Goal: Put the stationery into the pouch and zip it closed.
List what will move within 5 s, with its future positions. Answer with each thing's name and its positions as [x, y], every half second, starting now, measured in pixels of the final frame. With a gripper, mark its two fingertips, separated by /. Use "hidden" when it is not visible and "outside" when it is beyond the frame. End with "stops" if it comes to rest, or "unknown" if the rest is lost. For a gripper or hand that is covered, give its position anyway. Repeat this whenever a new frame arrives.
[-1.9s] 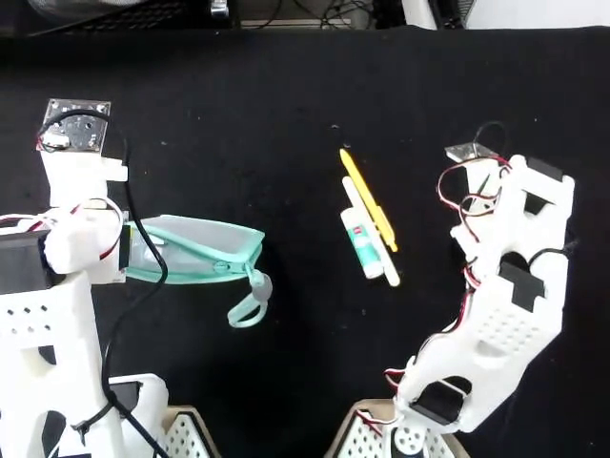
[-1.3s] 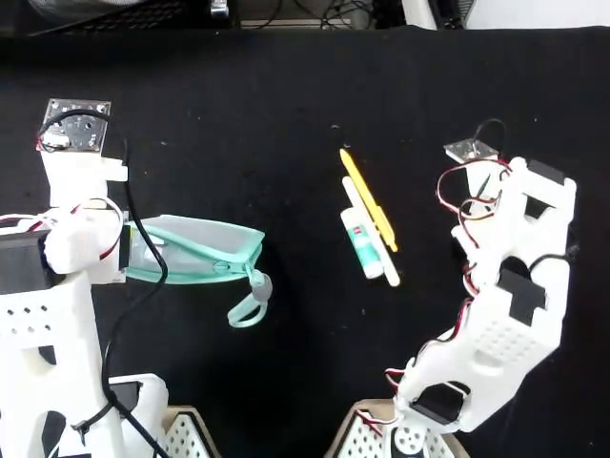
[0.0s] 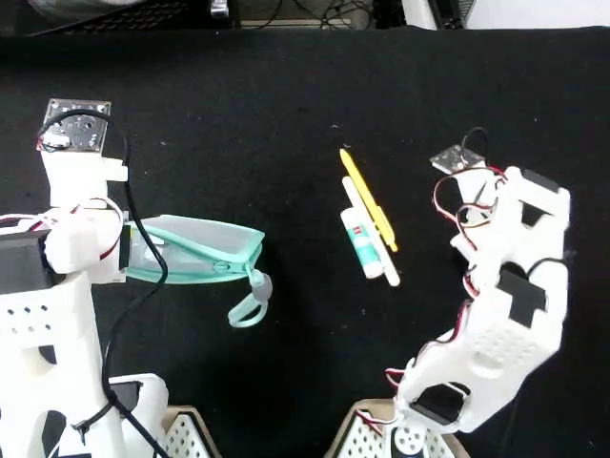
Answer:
red-brown marker: hidden [497, 307] [403, 246] [285, 235] [201, 244] [173, 233] [187, 236] hidden hidden hidden hidden
left gripper: [128, 239]/[132, 232] [128, 239]/[132, 232] [128, 239]/[132, 232] [128, 239]/[132, 232] [128, 239]/[132, 233] [128, 243]/[132, 237] [134, 241]/[139, 234] [142, 241]/[147, 235] stops
right gripper: [478, 250]/[493, 244] [484, 266]/[500, 263] [395, 195]/[416, 190] [265, 186]/[287, 172] [167, 214]/[186, 193] [134, 207]/[152, 188] [191, 212]/[218, 176] [285, 200]/[335, 157] [363, 215]/[415, 195] [353, 224]/[401, 203] [343, 233]/[386, 210]

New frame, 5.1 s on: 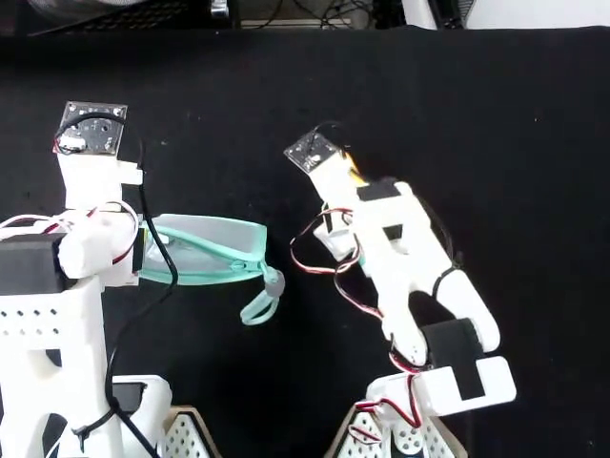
green and white glue stick: [362, 243] [361, 243] [357, 244] [353, 243] [351, 240] [321, 236] [246, 248] [189, 259] [182, 254] [175, 248] [171, 245]
right gripper: [341, 235]/[383, 212] [339, 231]/[373, 212] [337, 231]/[364, 216] [335, 230]/[357, 219] [332, 227]/[352, 218] [299, 226]/[320, 210] [219, 250]/[239, 221] [187, 263]/[206, 229] [250, 240]/[277, 213] [314, 216]/[348, 198] [350, 201]/[384, 188]

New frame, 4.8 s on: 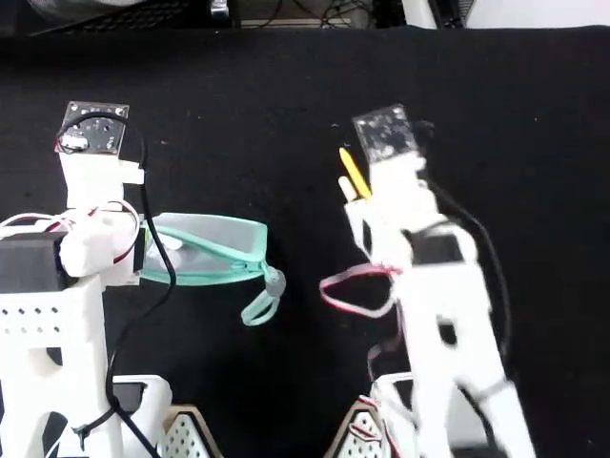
white pen: [370, 230] hidden hidden hidden hidden hidden hidden [320, 229] [288, 240] [255, 251] [225, 263]
right gripper: [352, 202]/[390, 188] [346, 200]/[376, 188] [342, 199]/[364, 189] [344, 201]/[361, 193] [345, 205]/[357, 198] [351, 208]/[364, 201] [356, 211]/[370, 203] [293, 217]/[313, 196] [266, 237]/[284, 213] [240, 257]/[256, 231] [215, 273]/[229, 246]

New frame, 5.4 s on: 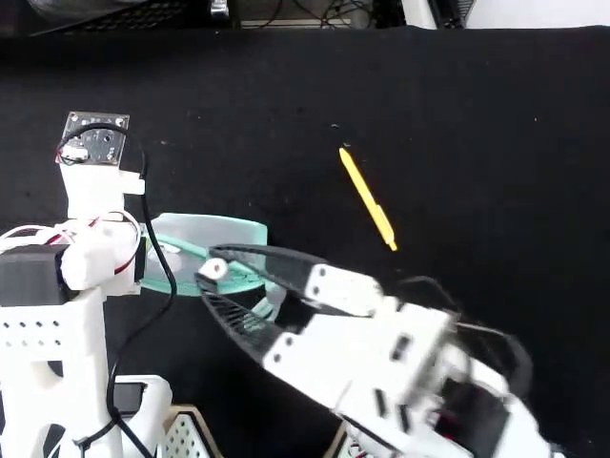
white pen: [212, 271] [203, 277] [181, 259] stops
yellow pen: [369, 199] [369, 199] [369, 199] [369, 199] [369, 199] [369, 199] [376, 202] [382, 204] [397, 219] [383, 285] [376, 270]
right gripper: [196, 275]/[211, 250] [190, 291]/[201, 254] [285, 207]/[325, 164] [357, 174]/[398, 158] [346, 165]/[375, 153] [343, 167]/[364, 156] [348, 171]/[363, 161] [354, 173]/[366, 164] [365, 182]/[377, 174] [355, 250]/[367, 242] [351, 236]/[363, 228]

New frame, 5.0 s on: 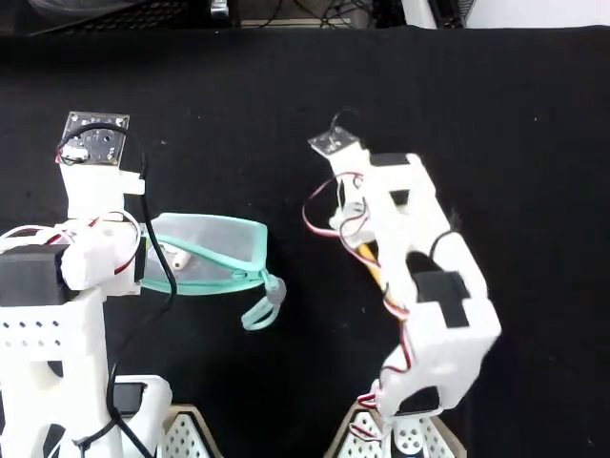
yellow pen: [376, 270] [375, 262] [363, 248] [351, 233] [306, 249] [239, 286] [229, 275] [219, 264] [211, 256] [211, 257] [214, 253]
right gripper: [351, 236]/[363, 228] [351, 229]/[363, 222] [345, 224]/[362, 214] [340, 219]/[360, 206] [303, 247]/[322, 228] [246, 295]/[260, 271] [250, 297]/[269, 260] [253, 298]/[278, 249] [256, 301]/[284, 245] [256, 305]/[280, 268] [270, 285]/[284, 264]

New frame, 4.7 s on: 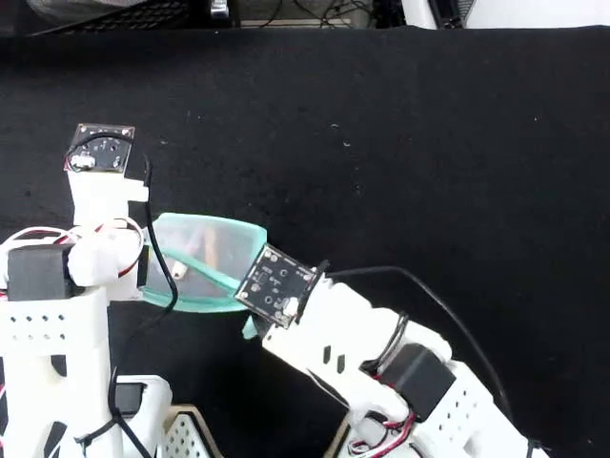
translucent mint zipper pouch: [205, 262] [211, 247] [213, 246] [198, 234] [190, 211] [196, 207] [198, 206] [196, 207] [229, 215] [232, 214] [245, 211]
green and white glue stick: [169, 261] [173, 249] [177, 244] [173, 250] hidden hidden hidden hidden hidden hidden hidden
white pen: [183, 265] [188, 249] [198, 247] [199, 252] hidden [205, 222] [205, 223] [204, 223] hidden hidden hidden
yellow pen: [211, 258] [216, 250] [222, 247] [223, 250] hidden hidden hidden hidden hidden hidden hidden
left gripper: [146, 256]/[151, 249] [151, 241]/[155, 235] [142, 218]/[166, 210] [109, 215]/[156, 209] [117, 234]/[157, 234] [128, 219]/[168, 217] [158, 228]/[198, 243] [199, 251]/[243, 299] [154, 239]/[213, 247] [161, 219]/[218, 225] [164, 207]/[215, 219]
right gripper: [256, 307]/[278, 278] [279, 270]/[288, 255] [276, 254]/[283, 239] [263, 231]/[271, 214] [247, 219]/[255, 204] [227, 239]/[233, 224] [218, 241]/[226, 226] [217, 232]/[227, 216] [259, 207]/[270, 191] [250, 216]/[260, 200] [218, 231]/[226, 214]

